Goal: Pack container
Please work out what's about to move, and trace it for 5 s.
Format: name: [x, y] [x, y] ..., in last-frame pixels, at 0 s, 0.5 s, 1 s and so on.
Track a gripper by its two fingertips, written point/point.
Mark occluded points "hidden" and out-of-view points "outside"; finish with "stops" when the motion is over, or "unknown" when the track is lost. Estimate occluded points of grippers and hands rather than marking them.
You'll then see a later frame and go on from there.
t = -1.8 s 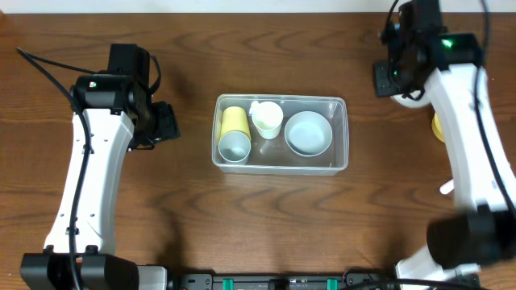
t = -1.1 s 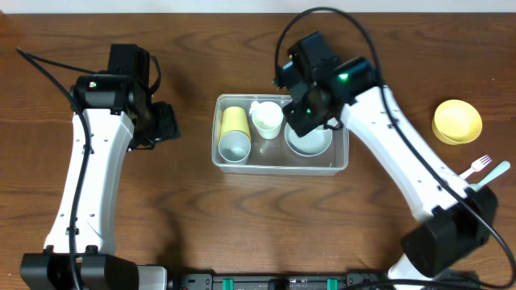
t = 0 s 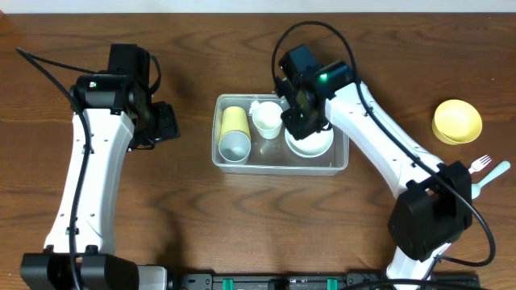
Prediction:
yellow bowl: [457, 122] [457, 122] [457, 122] [457, 122] [456, 122] [454, 124] [454, 126] [413, 127] [362, 128] [319, 129] [312, 132]
robot's right gripper: [298, 127]/[305, 123] [410, 64]/[457, 71] [427, 98]/[465, 111] [417, 114]/[448, 124] [420, 124]/[438, 130] [426, 127]/[432, 129] [430, 125]/[430, 125] [377, 81]/[377, 81] [303, 110]/[303, 110] [302, 138]/[302, 138] [293, 139]/[308, 131]

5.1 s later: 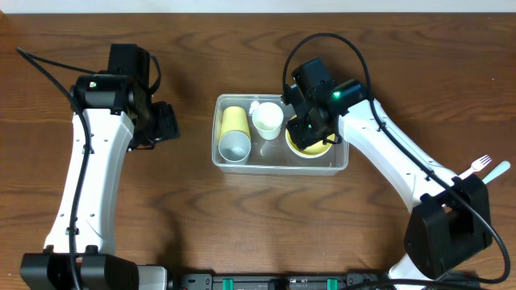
pale pink fork: [466, 174] [466, 174] [466, 174] [466, 174] [466, 174] [466, 174] [463, 172] [459, 168] [456, 163] [381, 114] [317, 119]
robot's right gripper: [293, 139]/[308, 131] [325, 104]/[358, 101] [474, 102]/[506, 132] [460, 140]/[487, 169] [451, 149]/[478, 175] [446, 152]/[472, 178] [454, 159]/[465, 170] [458, 164]/[461, 167] [454, 162]/[456, 164] [406, 68]/[409, 68] [292, 123]/[293, 120]

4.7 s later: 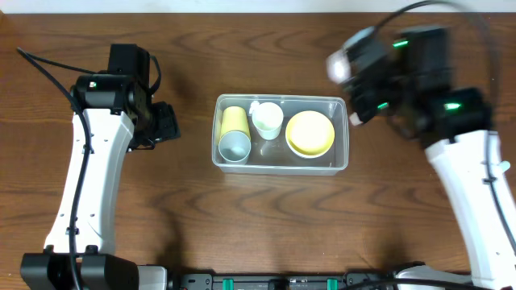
pale pink fork: [345, 90] [298, 139] [291, 149] [289, 154] stops
robot's right gripper: [339, 89]/[341, 87] [289, 136]/[290, 133] [285, 150]/[287, 144] [281, 146]/[286, 132] [404, 75]/[436, 77] [491, 146]/outside [473, 172]/[494, 203] [474, 176]/[494, 207] [469, 176]/[490, 206] [461, 175]/[482, 204] [464, 180]/[477, 198]

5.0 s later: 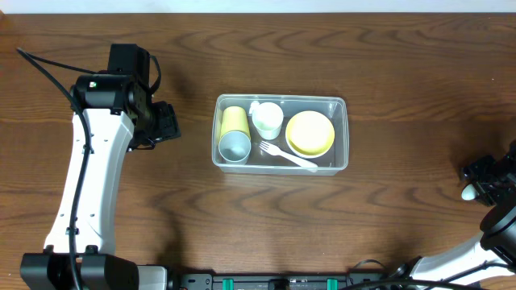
mint green spoon: [486, 180] [484, 178] [484, 178] [456, 145] [360, 77] [273, 132] [278, 146] [283, 160] stops
robot's left gripper: [141, 142]/[171, 132] [141, 142]/[171, 132] [141, 142]/[171, 132] [141, 142]/[171, 132] [141, 142]/[171, 132] [141, 142]/[171, 132] [141, 142]/[171, 132] [141, 142]/[171, 132] [141, 141]/[171, 132] [146, 106]/[188, 102] [145, 113]/[190, 111]
robot's right gripper: [464, 180]/[477, 198] [466, 184]/[474, 195] [467, 185]/[474, 194] [455, 147]/[464, 155] [342, 107]/[354, 102] [294, 151]/[299, 140] [296, 153]/[300, 142] [295, 158]/[302, 138] [295, 133]/[306, 117] [366, 73]/[408, 79] [405, 88]/[450, 103]

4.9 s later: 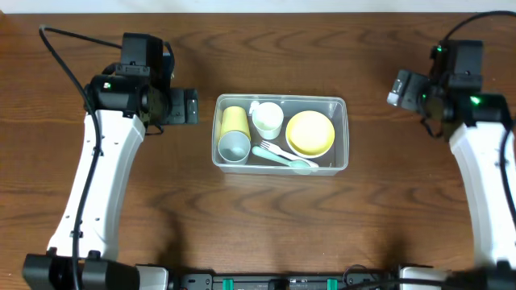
robot's left gripper: [147, 112]/[191, 111] [123, 160]/[174, 160] [117, 201]/[167, 199] [117, 201]/[167, 199] [117, 201]/[168, 199] [117, 201]/[168, 199] [118, 201]/[168, 200] [118, 201]/[168, 200] [121, 204]/[170, 201] [124, 164]/[171, 163] [137, 164]/[180, 163]
robot's right gripper: [399, 87]/[443, 100] [408, 150]/[454, 166] [408, 179]/[453, 195] [405, 186]/[450, 202] [390, 171]/[438, 171] [367, 161]/[413, 152] [365, 165]/[408, 158] stops

